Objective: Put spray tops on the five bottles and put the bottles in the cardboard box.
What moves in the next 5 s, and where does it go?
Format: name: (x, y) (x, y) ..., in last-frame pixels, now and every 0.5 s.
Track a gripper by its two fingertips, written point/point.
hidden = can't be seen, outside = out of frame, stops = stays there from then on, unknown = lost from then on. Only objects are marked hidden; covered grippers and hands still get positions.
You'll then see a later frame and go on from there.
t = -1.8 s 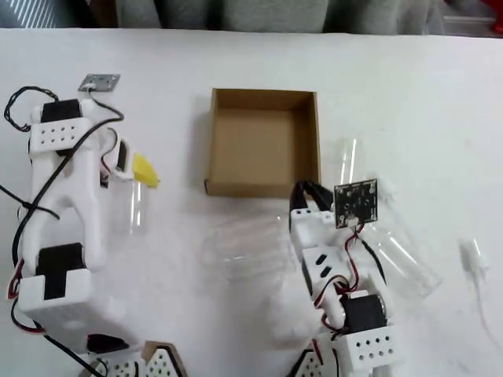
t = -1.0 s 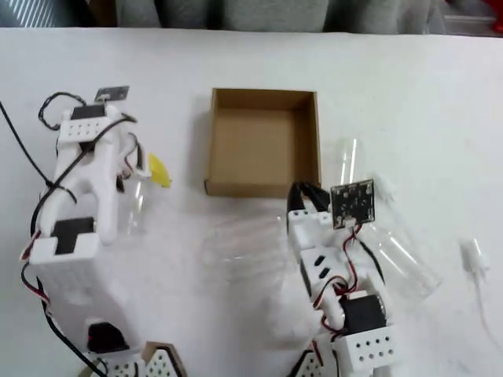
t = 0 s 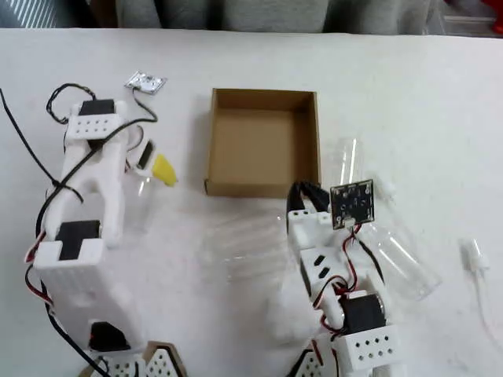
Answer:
clear plastic bottle: (139, 194) (140, 194) (140, 194) (141, 195) (143, 196) (145, 202) (144, 204) stops
left gripper: (123, 177)/(175, 185) (125, 177)/(176, 188) (127, 178)/(174, 191) (128, 180)/(171, 194) (130, 183)/(168, 197) (133, 191)/(169, 199) stops
right gripper: (296, 183)/(301, 182) (296, 183)/(301, 182) (295, 183)/(300, 182) (293, 182)/(298, 182) (294, 182)/(300, 181) (307, 181)/(313, 178) (367, 176)/(374, 173) (410, 173)/(418, 169) outside (476, 240)/(498, 238) (467, 251)/(495, 256)

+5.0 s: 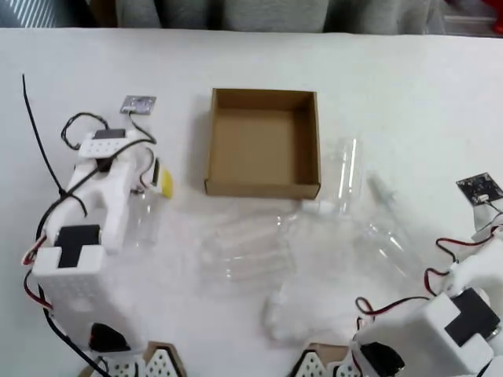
clear plastic bottle: (144, 206) (144, 206) (144, 206) (144, 206) (144, 206) (144, 206) (144, 206) (144, 206) (144, 206) (144, 206) (141, 192)
left gripper: (130, 192)/(170, 198) (130, 192)/(170, 198) (130, 192)/(170, 198) (130, 192)/(170, 198) (130, 192)/(170, 198) (130, 192)/(170, 198) (130, 192)/(170, 198) (130, 192)/(170, 198) (130, 192)/(170, 198) (130, 192)/(170, 197) (127, 176)/(168, 181)
right gripper: (467, 251)/(495, 256) (465, 251)/(493, 259) (466, 253)/(488, 259) (468, 254)/(486, 260) (479, 246)/(496, 252) outside outside (390, 193)/(414, 197) (329, 156)/(356, 153) (270, 124)/(296, 116) (238, 119)/(264, 109)

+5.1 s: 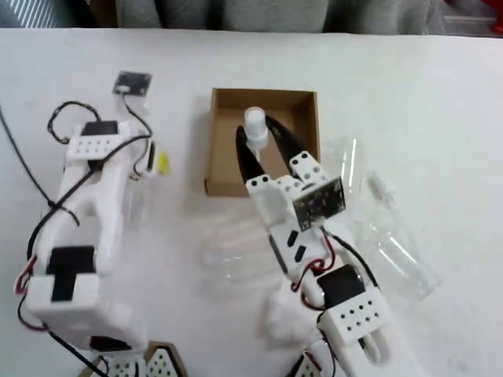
clear plastic bottle: (139, 185) (117, 132) (138, 132) (188, 167) (229, 195) stops
white spray top with tube: (257, 137) (258, 136) (275, 124) (302, 104) (308, 94) (256, 109) (246, 104) (242, 106) (239, 113) (235, 128) (232, 148)
left gripper: (126, 168)/(167, 174) (99, 106)/(147, 108) (121, 103)/(170, 107) (176, 138)/(221, 148) (221, 166)/(262, 182) (225, 166)/(264, 185) stops
right gripper: (240, 126)/(266, 116) (241, 125)/(267, 115) (259, 110)/(287, 103) (288, 86)/(321, 85) (295, 74)/(331, 74) (238, 91)/(272, 81) (227, 86)/(258, 74) (224, 89)/(253, 77) (222, 98)/(249, 86) (219, 115)/(245, 105) (216, 137)/(241, 130)

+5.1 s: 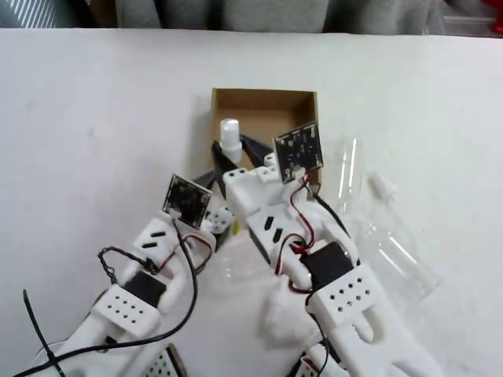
white spray top with tube: (231, 152) (236, 166) (237, 170) (238, 169) (237, 168) (237, 168) (234, 168) (231, 169) (233, 170) stops
right gripper: (215, 141)/(240, 135) (221, 155)/(246, 148) (222, 158)/(247, 152) (229, 159)/(276, 144) (250, 149)/(292, 137) (278, 133)/(286, 132) (261, 134)/(268, 134) (259, 125)/(266, 123) (271, 108)/(278, 105) (254, 125)/(261, 122) (237, 143)/(245, 140)

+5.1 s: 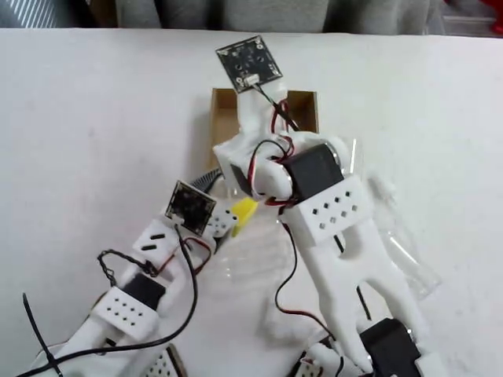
clear plastic bottle: (231, 200) (231, 200) (222, 190) (221, 141) (233, 104) (248, 103) (243, 106) (230, 97) (231, 94) (232, 97) (233, 98)
white spray top with tube: (233, 172) (233, 172) (223, 162) (218, 109) (230, 69) (249, 71) (244, 77) (229, 69) (230, 67) (231, 71) (231, 71)
left gripper: (224, 167)/(263, 187) (224, 167)/(263, 187) (212, 158)/(255, 173) (204, 104)/(254, 116) (216, 66)/(265, 78) (238, 67)/(278, 80) (232, 71)/(271, 81) (219, 66)/(258, 73) (220, 63)/(257, 70) (222, 68)/(258, 75) (223, 70)/(260, 80)
right gripper: (233, 146)/(241, 143) (292, 105)/(300, 102) (337, 167)/(345, 165) (366, 213)/(373, 212) (389, 237)/(396, 238) (400, 241)/(407, 243) stops

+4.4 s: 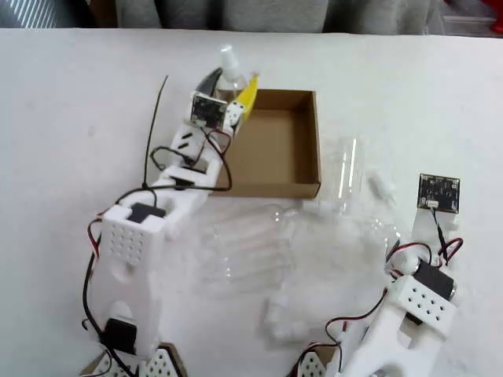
left gripper: (222, 68)/(258, 75) (222, 70)/(260, 79) (223, 72)/(262, 83) (224, 74)/(263, 86) (225, 75)/(264, 87) (223, 73)/(264, 85) (220, 69)/(261, 79) (218, 61)/(261, 71) (215, 53)/(260, 62) (210, 48)/(258, 56) (201, 53)/(252, 62)

